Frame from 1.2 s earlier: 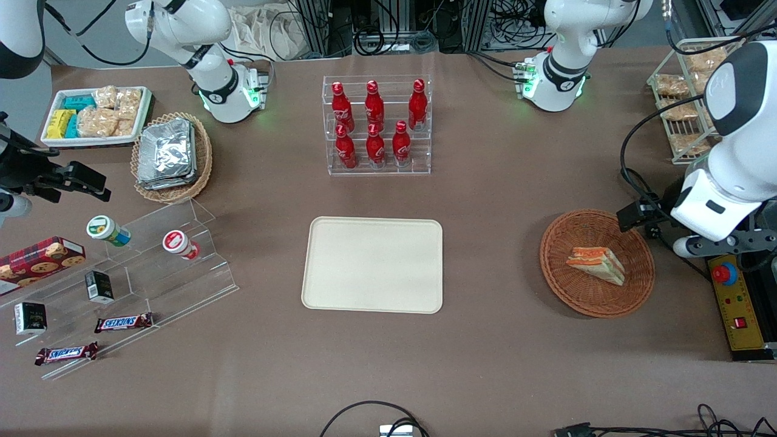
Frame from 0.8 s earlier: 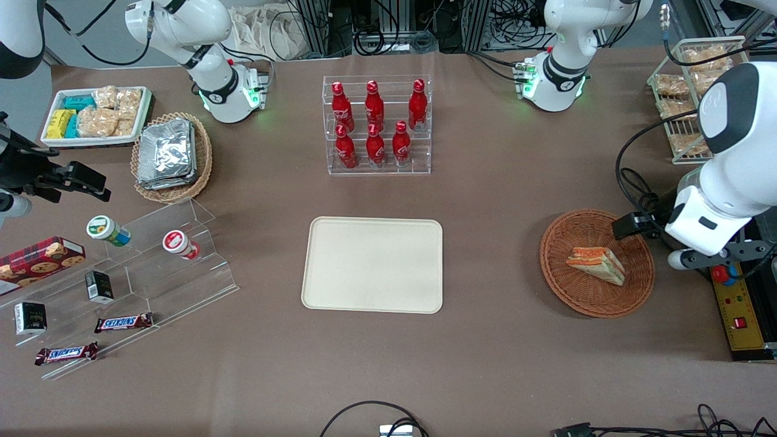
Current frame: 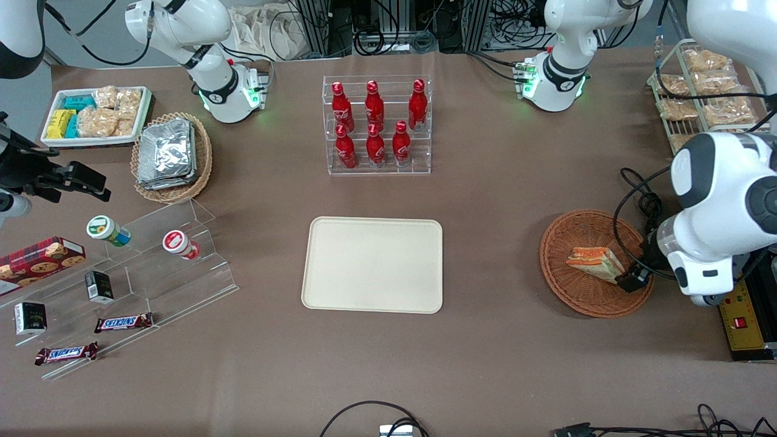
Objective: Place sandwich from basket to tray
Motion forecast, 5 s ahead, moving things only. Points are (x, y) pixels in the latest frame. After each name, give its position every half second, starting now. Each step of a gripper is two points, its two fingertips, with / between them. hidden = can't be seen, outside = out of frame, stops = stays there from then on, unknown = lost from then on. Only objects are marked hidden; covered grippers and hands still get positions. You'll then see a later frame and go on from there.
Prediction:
wrapped triangular sandwich: (597, 263) (597, 263) (597, 263) (597, 262) (597, 261) (596, 261) (598, 258) (594, 253) (542, 247) (461, 247) (423, 265)
gripper: (620, 280)/(641, 248) (604, 278)/(614, 243) (603, 276)/(609, 242) (603, 264)/(609, 231) (600, 268)/(605, 235) (598, 270)/(602, 245) (600, 262)/(602, 252) (620, 253)/(623, 247) (536, 240)/(542, 236) (454, 238)/(460, 236) (421, 252)/(426, 252)

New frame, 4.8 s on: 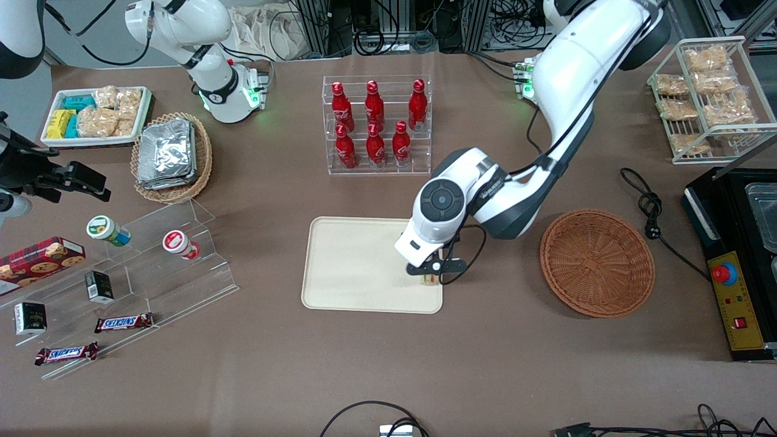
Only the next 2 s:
gripper: (425, 247)/(431, 246) (423, 257)/(428, 258) (409, 262)/(436, 264) (430, 264)/(467, 263) (505, 226)/(546, 224)

